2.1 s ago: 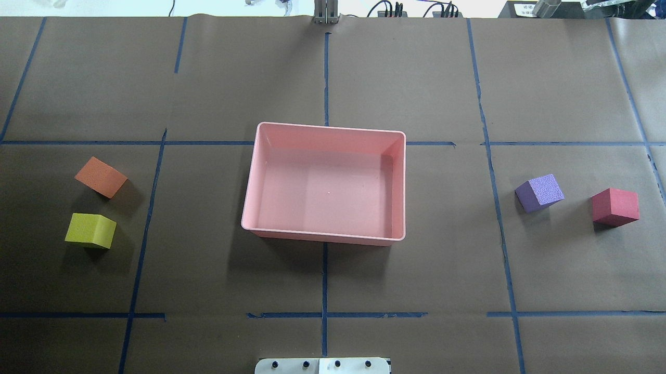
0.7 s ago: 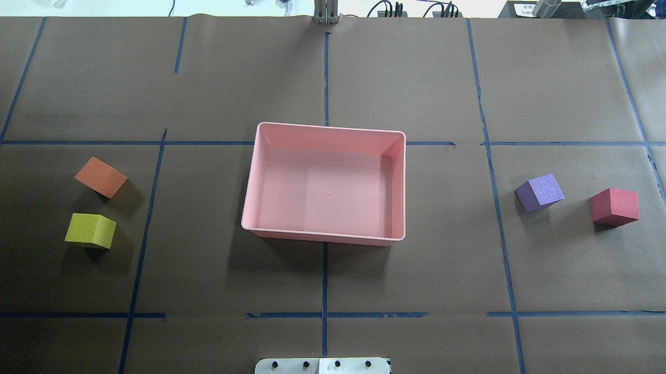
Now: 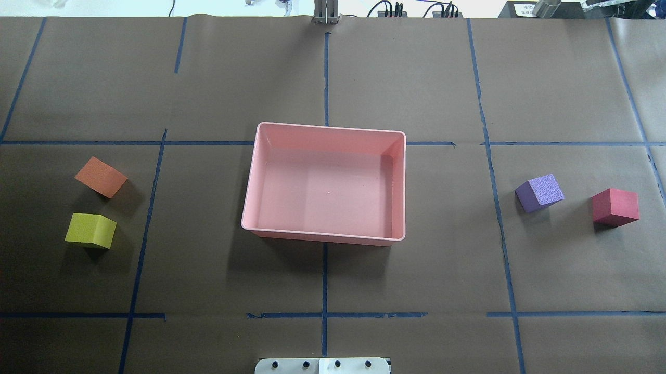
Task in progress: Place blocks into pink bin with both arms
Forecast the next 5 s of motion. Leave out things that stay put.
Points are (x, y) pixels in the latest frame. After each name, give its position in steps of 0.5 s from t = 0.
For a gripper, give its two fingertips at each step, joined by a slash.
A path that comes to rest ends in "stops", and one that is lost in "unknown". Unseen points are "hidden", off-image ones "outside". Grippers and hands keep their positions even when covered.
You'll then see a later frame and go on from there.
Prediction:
red block: (615, 208) (615, 208) (615, 208) (615, 208) (615, 208) (614, 207) (610, 201) (565, 188) (507, 175) (422, 190) (376, 202)
robot's right gripper: outside (660, 205)/outside (629, 202)/outside (602, 202)/(641, 205) (599, 202)/(639, 205) (605, 206)/(644, 209) (603, 203)/(628, 205) (574, 185)/(597, 185) (499, 173)/(523, 172) (411, 183)/(437, 187) (367, 194)/(392, 199)

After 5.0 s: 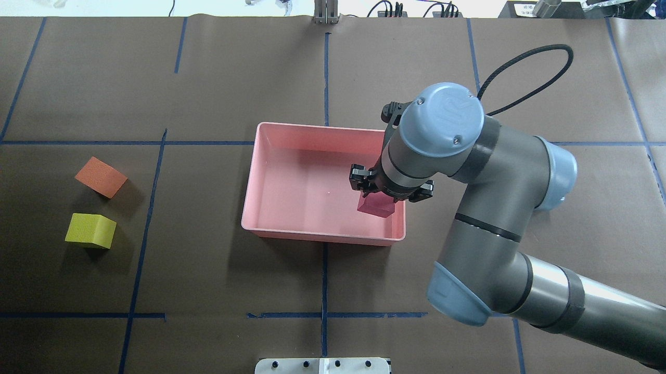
red block: (377, 202) (362, 211) (357, 217) stops
yellow block: (91, 231) (91, 231) (91, 231) (91, 231) (91, 231) (91, 231) (91, 231) (91, 231) (104, 228) (180, 203) (257, 195)
robot's left gripper: outside outside outside outside outside/(16, 194) (50, 213)/(92, 207) (67, 225)/(108, 221) (67, 231)/(107, 228) (87, 232)/(114, 230) (165, 209)/(188, 205) (244, 199)/(268, 193)
robot's right gripper: (368, 193)/(393, 199) (351, 204)/(375, 209) (345, 210)/(371, 215) (339, 193)/(381, 202) (408, 184)/(455, 192) (479, 188)/(527, 192) (492, 191)/(540, 194) (493, 191)/(541, 193) (502, 192)/(549, 192) (523, 184)/(568, 177) (534, 172)/(575, 164)

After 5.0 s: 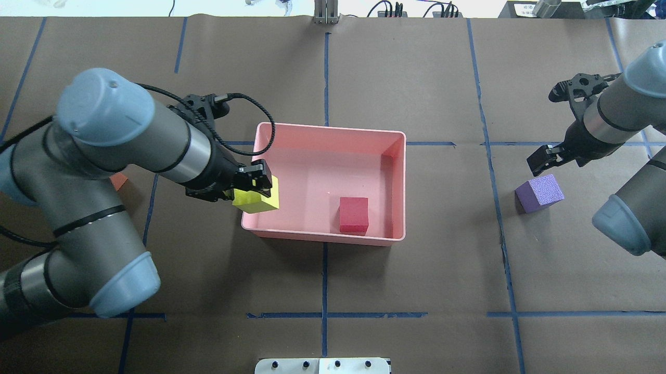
yellow block: (256, 194) (289, 203) (293, 210) (296, 218) stops
purple block: (539, 193) (539, 193) (539, 193) (539, 193) (539, 193) (536, 192) (504, 185) (445, 173) (383, 173) (359, 177) (353, 176)
robot's left gripper: (242, 198)/(266, 193) (276, 205)/(300, 202) (282, 222)/(305, 220) (275, 224)/(315, 220) (277, 221)/(318, 217) (257, 195)/(301, 191) (181, 172)/(223, 181) (115, 138)/(154, 157) (96, 120)/(129, 140) (90, 115)/(122, 134) (86, 122)/(117, 140)
robot's right gripper: (534, 173)/(576, 164) (528, 171)/(567, 164) (526, 177)/(564, 170) (521, 191)/(557, 182) (524, 196)/(560, 186) (524, 199)/(558, 189) (510, 190)/(534, 183) (440, 169)/(466, 168) (367, 170)/(393, 174) (345, 174)/(369, 179) (338, 171)/(372, 179)

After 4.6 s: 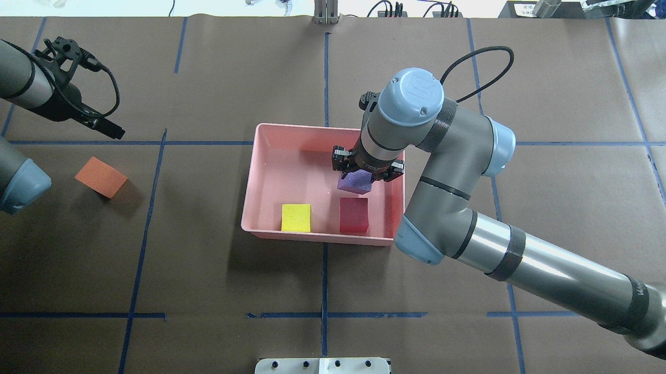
orange block: (101, 177) (101, 177) (101, 177) (104, 176) (117, 173) (130, 170) (157, 167) (244, 169) (305, 179) (302, 187) (303, 194)
robot's left gripper: (88, 116)/(120, 134) (86, 127)/(116, 145) (78, 144)/(108, 160) (78, 154)/(108, 169) (88, 166)/(116, 182) (102, 180)/(122, 191) (147, 161)/(167, 168) (252, 169)/(276, 171) (294, 175)/(318, 176) (292, 187)/(314, 188) (294, 194)/(317, 196)
robot's right gripper: (345, 175)/(368, 180) (336, 168)/(375, 176) (357, 160)/(398, 170) (369, 157)/(410, 168) (375, 153)/(416, 165) (408, 157)/(450, 169) (449, 170)/(491, 179) (495, 179)/(538, 183) (508, 183)/(550, 186) (513, 184)/(556, 187) (517, 186)/(560, 190)

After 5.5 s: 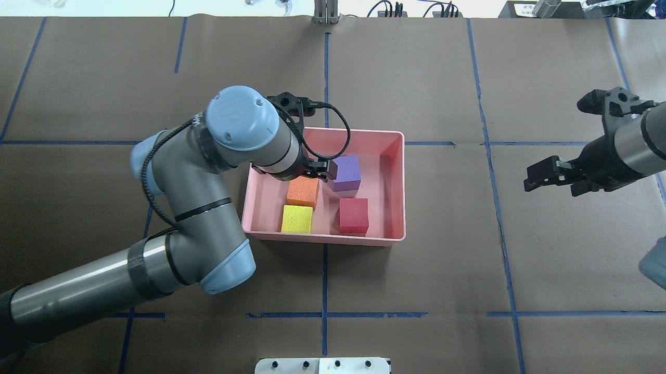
robot's left gripper: (284, 175)/(324, 178) (228, 167)/(271, 170) (73, 158)/(114, 169) outside outside outside outside outside outside outside outside
robot's right gripper: (527, 186)/(570, 191) (600, 192)/(647, 199) outside outside outside outside outside outside outside outside outside

